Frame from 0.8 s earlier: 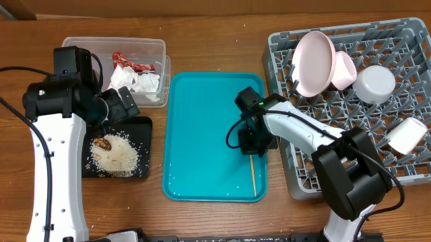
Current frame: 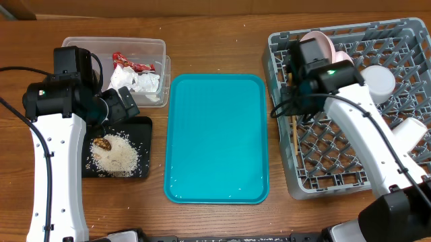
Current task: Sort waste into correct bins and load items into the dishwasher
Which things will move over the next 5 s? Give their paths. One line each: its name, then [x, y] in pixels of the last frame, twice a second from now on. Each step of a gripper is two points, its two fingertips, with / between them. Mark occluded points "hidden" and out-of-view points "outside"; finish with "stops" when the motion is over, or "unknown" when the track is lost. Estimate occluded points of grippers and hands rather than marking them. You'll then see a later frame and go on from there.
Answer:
robot's left gripper: [99, 128]/[133, 109] [99, 128]/[133, 109] [99, 128]/[134, 110] [120, 126]/[158, 119] [117, 136]/[154, 130] [110, 159]/[150, 153] [111, 163]/[150, 157] stops
robot's right gripper: [294, 107]/[294, 107] [296, 114]/[297, 114] [284, 107]/[302, 105] [287, 97]/[319, 101] [304, 109]/[338, 112] [317, 130]/[355, 131] [317, 130]/[355, 131] [321, 138]/[360, 138] [317, 147]/[355, 144] [320, 131]/[359, 129] [311, 136]/[347, 135]

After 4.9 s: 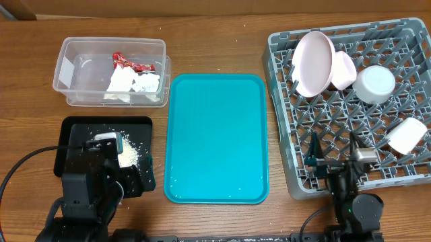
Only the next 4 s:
robot's left gripper: [111, 163]/[150, 158] [111, 163]/[150, 158] [111, 163]/[150, 158] [111, 159]/[149, 155] [116, 139]/[152, 137] [122, 143]/[156, 142] stops

